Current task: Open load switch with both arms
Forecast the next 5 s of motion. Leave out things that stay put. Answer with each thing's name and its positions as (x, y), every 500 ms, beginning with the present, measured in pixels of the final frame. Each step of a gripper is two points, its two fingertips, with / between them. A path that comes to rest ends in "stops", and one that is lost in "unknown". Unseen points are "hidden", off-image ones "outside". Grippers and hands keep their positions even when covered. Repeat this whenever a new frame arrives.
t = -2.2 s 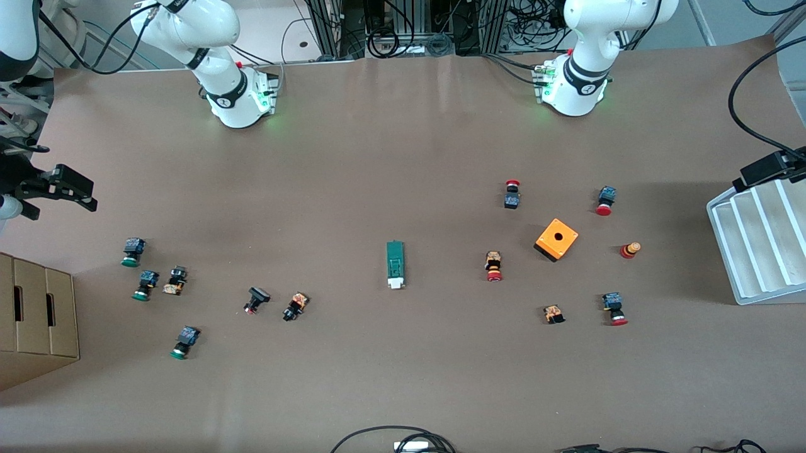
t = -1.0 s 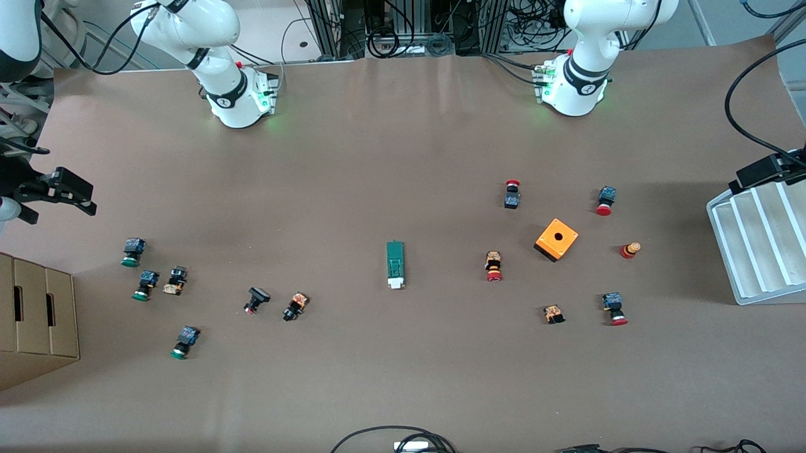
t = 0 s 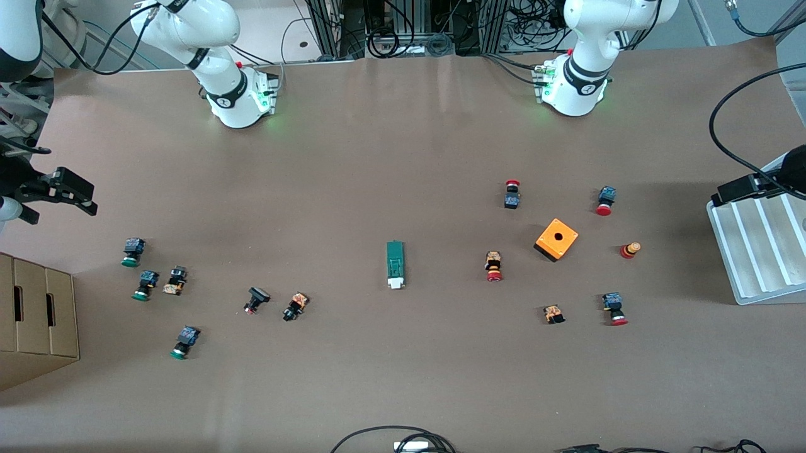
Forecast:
robot's left gripper: (715, 201)/(763, 192) (687, 201)/(738, 197) (649, 200)/(702, 203) (605, 187)/(663, 193) (525, 189)/(581, 190) (453, 172)/(503, 164) (417, 156)/(460, 145) (392, 168)/(430, 159) (384, 187)/(422, 181) (383, 203)/(419, 198) (383, 217)/(417, 213)
robot's right gripper: (40, 220)/(94, 212) (40, 220)/(94, 212) (40, 220)/(94, 212) (40, 220)/(94, 212) (40, 220)/(94, 212) (40, 220)/(94, 212) (40, 220)/(94, 212) (40, 220)/(94, 212) (40, 220)/(94, 212) (37, 222)/(91, 214) (67, 240)/(116, 232)

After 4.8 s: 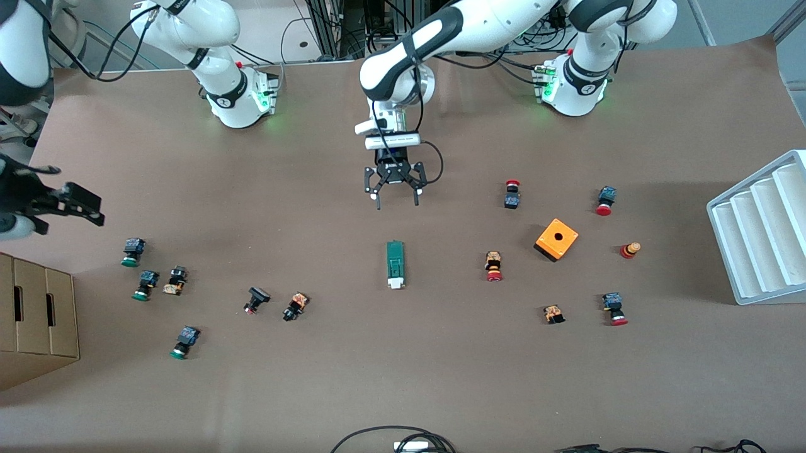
robot's left gripper: (383, 211)/(418, 207) (385, 226)/(418, 222) (383, 237)/(415, 232) (385, 242)/(416, 237) (385, 248)/(416, 243) (385, 251)/(417, 246) (387, 256)/(419, 252) (382, 259)/(413, 255) stops
robot's right gripper: (49, 229)/(100, 221) (85, 251)/(132, 242) (126, 271)/(169, 261) (181, 270)/(221, 277) (247, 256)/(280, 279) (304, 259)/(327, 289) (346, 259)/(362, 293) (373, 267)/(382, 302) (379, 264)/(388, 298) (389, 263)/(397, 297) (390, 271)/(396, 300)

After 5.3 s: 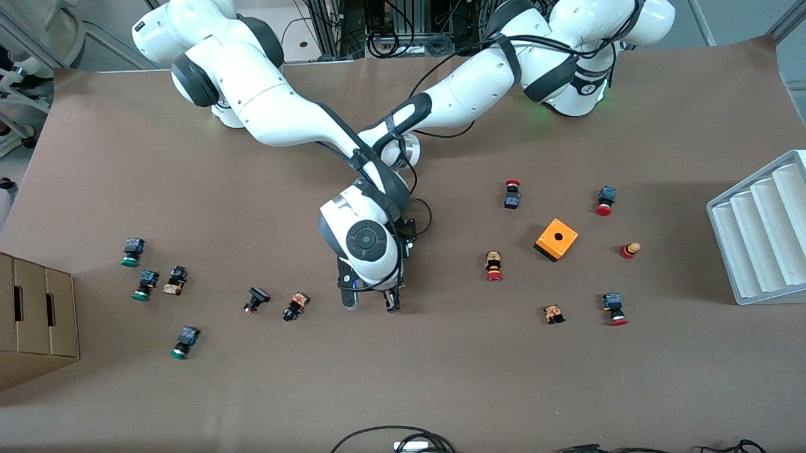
robot's right gripper: (392, 277)/(397, 304) (395, 274)/(399, 298) (395, 275)/(398, 297) (397, 276)/(399, 294) (399, 276)/(400, 291) (399, 278)/(400, 290) (398, 279)/(399, 290) (396, 279)/(396, 289) (394, 277)/(395, 286) (393, 278)/(393, 292) (394, 280)/(394, 294)

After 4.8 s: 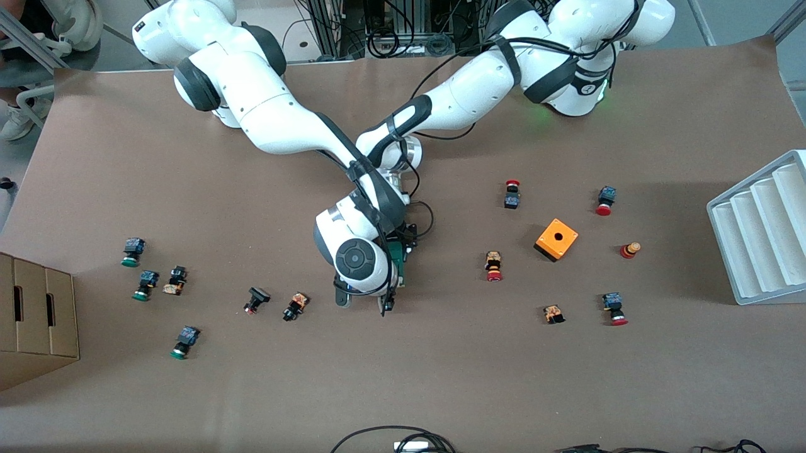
robot's right gripper: (393, 280)/(393, 295) (395, 280)/(395, 291) (397, 278)/(397, 294) (398, 279)/(398, 290) (398, 279)/(398, 290) (398, 279)/(398, 290) (398, 279)/(397, 290) (398, 278)/(398, 287) (398, 279)/(397, 282) (397, 276)/(397, 279) (397, 267)/(397, 270)

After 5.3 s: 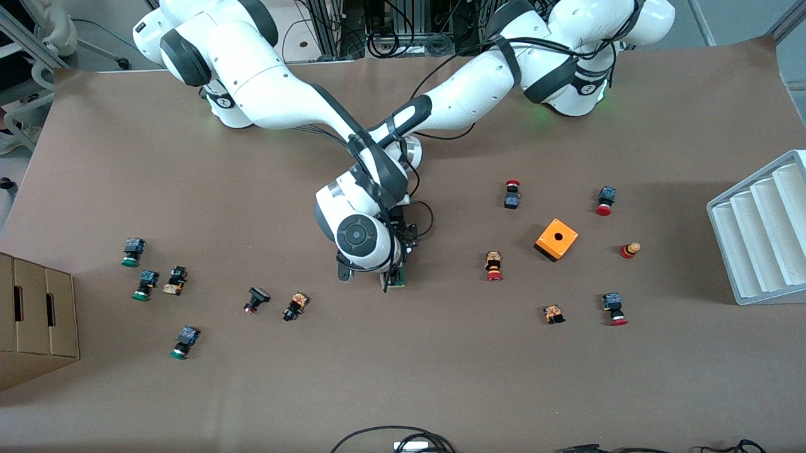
robot's right gripper: (397, 262)/(397, 265) (399, 254)/(399, 263) (400, 253)/(400, 263) (399, 251)/(399, 261) (399, 246)/(399, 256) stops

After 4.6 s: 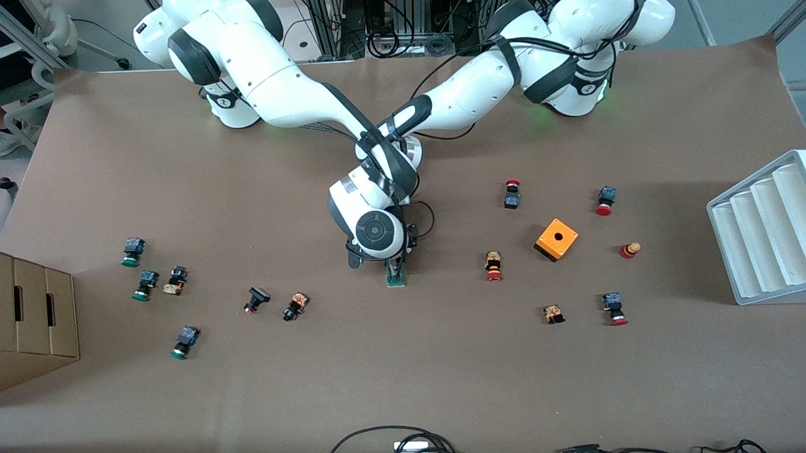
robot's left gripper: (390, 266)/(408, 264) (390, 266)/(408, 264) (388, 266)/(409, 263) (380, 263)/(412, 259) (373, 252)/(404, 246) (366, 233)/(400, 222) (364, 212)/(400, 201) (371, 198)/(411, 187) (389, 194)/(433, 185) (418, 196)/(466, 190) (429, 193)/(477, 188)
robot's right gripper: (399, 242)/(399, 252) (397, 244)/(397, 255) (382, 251)/(382, 281) (334, 258)/(344, 294) (291, 247)/(312, 281) (203, 222)/(235, 248) (98, 204)/(140, 212) (35, 182)/(83, 177) (40, 189)/(88, 184) (35, 191)/(85, 186) (34, 193)/(84, 188)

